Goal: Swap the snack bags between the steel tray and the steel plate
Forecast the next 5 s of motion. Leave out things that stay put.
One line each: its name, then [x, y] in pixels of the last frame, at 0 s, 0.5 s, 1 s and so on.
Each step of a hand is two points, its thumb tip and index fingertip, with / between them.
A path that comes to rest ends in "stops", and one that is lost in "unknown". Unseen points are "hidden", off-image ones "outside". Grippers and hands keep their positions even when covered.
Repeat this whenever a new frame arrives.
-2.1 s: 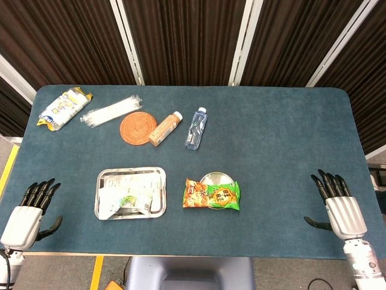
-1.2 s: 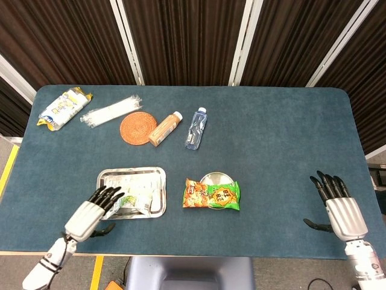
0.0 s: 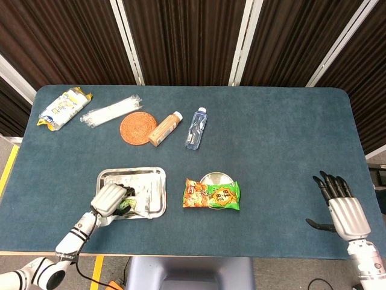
white snack bag: [124, 205] [129, 180] [153, 157] [171, 162] [173, 164] stops
green and orange snack bag: [211, 195] [211, 195] [211, 195] [211, 195] [211, 195] [211, 195] [211, 195] [211, 195] [210, 195] [206, 200] [193, 213]
left robot hand: [130, 207]/[134, 193] [134, 182]/[138, 167] [156, 160]/[160, 145] [176, 160]/[183, 144] [173, 168]/[184, 143] [146, 184]/[158, 156] [98, 200]/[103, 169] [75, 207]/[75, 176] [73, 205]/[72, 174] [72, 204]/[71, 172] [71, 203]/[69, 171]
right robot hand: [306, 219]/[313, 176] [307, 217]/[315, 175] [302, 214]/[310, 173] [302, 213]/[310, 173] [296, 218]/[301, 177] [280, 221]/[281, 179] [247, 214]/[244, 178] [223, 210]/[218, 181] [219, 208]/[217, 183] [214, 211]/[213, 192] [203, 224]/[199, 203]

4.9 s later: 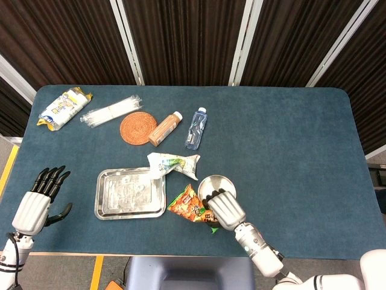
white snack bag: [173, 165] [173, 165] [173, 165] [173, 165] [173, 165] [173, 168] [186, 166] [213, 183] [208, 195] stops
green and orange snack bag: [197, 210] [180, 225] [183, 227] stops
left robot hand: [71, 203]/[70, 172] [69, 203]/[67, 171] [71, 203]/[69, 171] [66, 199]/[63, 167] [63, 196]/[59, 164] [62, 196]/[59, 164] [66, 199]/[64, 167] [72, 201]/[71, 170] [71, 203]/[70, 171] [81, 212]/[83, 181] [116, 243]/[130, 213]
right robot hand: [206, 222]/[204, 202] [191, 232]/[178, 208] [201, 225]/[189, 185] [182, 184]/[177, 146] [174, 180]/[171, 148] [174, 175]/[175, 155] [187, 174]/[187, 152] [215, 191]/[210, 167] [215, 200]/[202, 164] [232, 206]/[224, 168] [277, 217]/[281, 175]

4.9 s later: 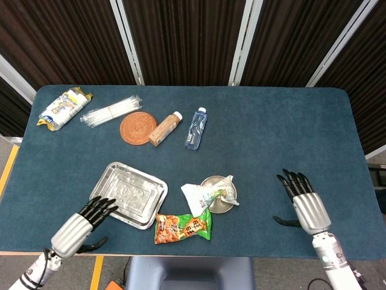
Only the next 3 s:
green and orange snack bag: [183, 227] [183, 227] [183, 227] [181, 225] [169, 216] [151, 203] [135, 190]
left robot hand: [107, 238]/[118, 207] [149, 256]/[168, 229] [169, 252]/[186, 226] [169, 242]/[179, 221] [160, 233]/[166, 217] [144, 218]/[148, 205] [128, 204]/[133, 191]
right robot hand: [273, 217]/[277, 175] [287, 217]/[295, 174] [288, 221]/[295, 176] [289, 221]/[296, 176] [288, 221]/[295, 176] stops

